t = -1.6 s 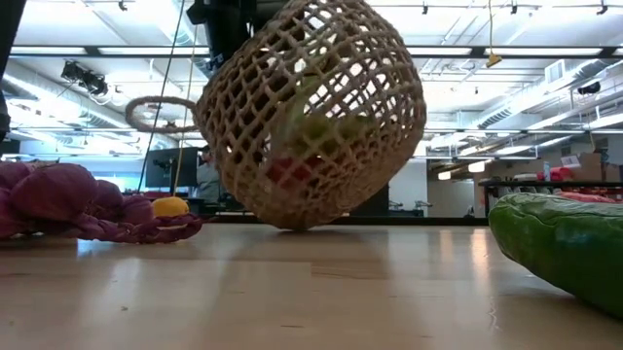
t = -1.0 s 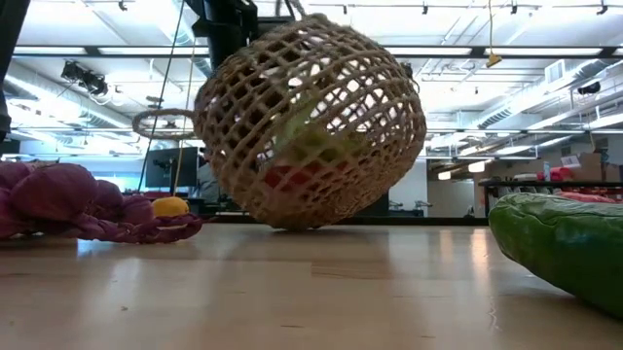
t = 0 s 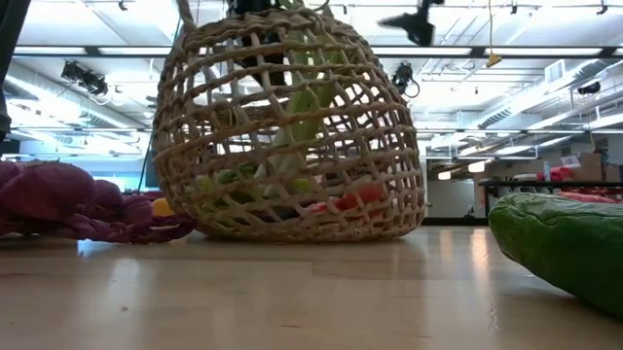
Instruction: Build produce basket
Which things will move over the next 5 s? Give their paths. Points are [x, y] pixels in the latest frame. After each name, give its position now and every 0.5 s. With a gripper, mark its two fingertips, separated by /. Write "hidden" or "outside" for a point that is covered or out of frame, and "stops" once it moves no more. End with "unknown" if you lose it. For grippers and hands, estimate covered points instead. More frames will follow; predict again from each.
woven basket: [289, 130] [289, 130] [288, 130] [288, 130] [288, 130] [305, 140] [313, 145] [317, 147] stops
robot's left gripper: [272, 94]/[282, 89] [304, 3]/outside outside [294, 59]/[306, 45] [309, 107]/[321, 96] [338, 116]/[350, 106] [345, 102]/[356, 91] [321, 40]/[329, 23] outside outside outside
robot's right gripper: outside/[377, 21] [435, 70]/[442, 98] [523, 170]/[537, 180] [502, 167]/[517, 180] [497, 164]/[516, 179] [499, 151]/[524, 166] [523, 158]/[550, 164] [538, 178]/[575, 181] [545, 193]/[582, 190] [569, 217]/[600, 206] [549, 226]/[575, 216]

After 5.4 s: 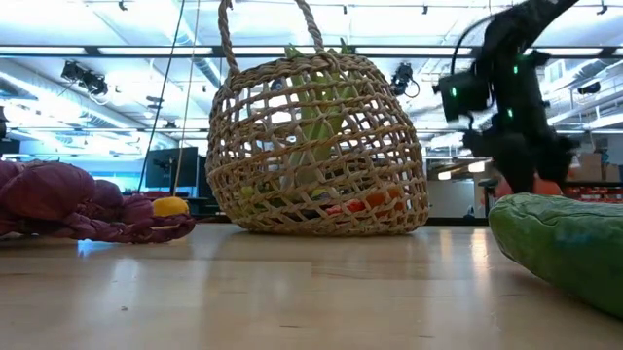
red bell pepper: [529, 193] [427, 59] [351, 15] [311, 83] [294, 148] [290, 173] stops
robot's left gripper: outside outside outside outside [152, 44]/[160, 32] [126, 117]/[142, 112] [150, 135]/[179, 129] [157, 166]/[174, 164] [164, 184]/[167, 186] [158, 181]/[157, 184] [167, 164]/[170, 168]
robot's right gripper: [526, 207]/[554, 202] [416, 55]/[438, 80] outside/[359, 37] [323, 2]/[341, 47] outside/[352, 26] outside/[370, 9] outside/[376, 20] outside/[384, 34] [374, 12]/[390, 45] [378, 20]/[396, 52] [382, 22]/[400, 55]

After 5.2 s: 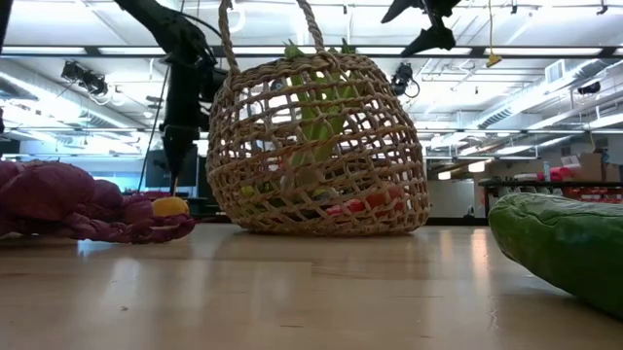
yellow lemon: [169, 211] [169, 211] [169, 211] [169, 211] [169, 211] [169, 211] [169, 211] [169, 211] [170, 209] [170, 197] [171, 185]
robot's left gripper: [174, 171]/[177, 176] [165, 179]/[167, 184] [142, 174]/[144, 178] [154, 177]/[152, 182] [175, 180]/[178, 187] [169, 186]/[176, 194] [157, 205]/[160, 213] [169, 206]/[172, 215] [164, 209]/[166, 219] [165, 209]/[165, 219] [149, 203]/[151, 209]

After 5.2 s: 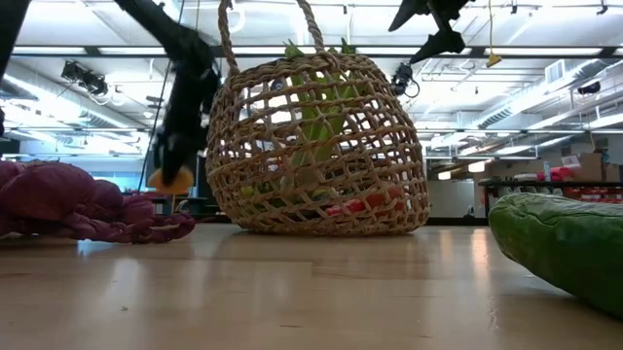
yellow lemon: [171, 180] [225, 72] [278, 25] [283, 153] [265, 176] stops
robot's left gripper: [160, 180]/[166, 184] [189, 86]/[205, 84] [276, 33]/[292, 17] [284, 43]/[308, 20] outside outside outside outside outside outside outside
robot's right gripper: [389, 30]/[409, 61] [383, 22]/[401, 54] outside/[398, 31] outside/[411, 19] [466, 11]/[489, 50] [561, 36]/[619, 66] outside outside outside outside outside

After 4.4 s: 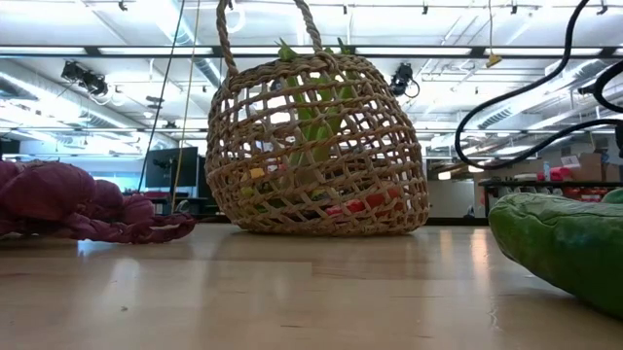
dark purple eggplant: hidden [617, 193] [521, 29] hidden [342, 1] [330, 68] hidden hidden hidden hidden hidden
robot's right gripper: outside outside [480, 41]/[497, 61] outside outside [302, 11]/[308, 27] [339, 13]/[352, 45] [462, 43]/[488, 67] [560, 128]/[580, 134] [602, 172]/[621, 167] outside

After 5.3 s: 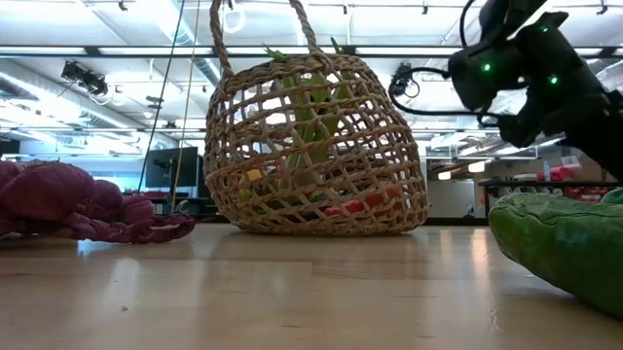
green bell pepper: [621, 212] [621, 212] hidden [618, 208] [559, 129] [386, 0] [326, 14] [237, 166] stops
robot's right gripper: outside [621, 203]/outside outside [621, 236]/outside [547, 141]/[576, 140] outside/[384, 9] [312, 0]/[328, 34] [309, 7]/[328, 49] outside/[444, 39] outside/[580, 16] outside/[595, 57]

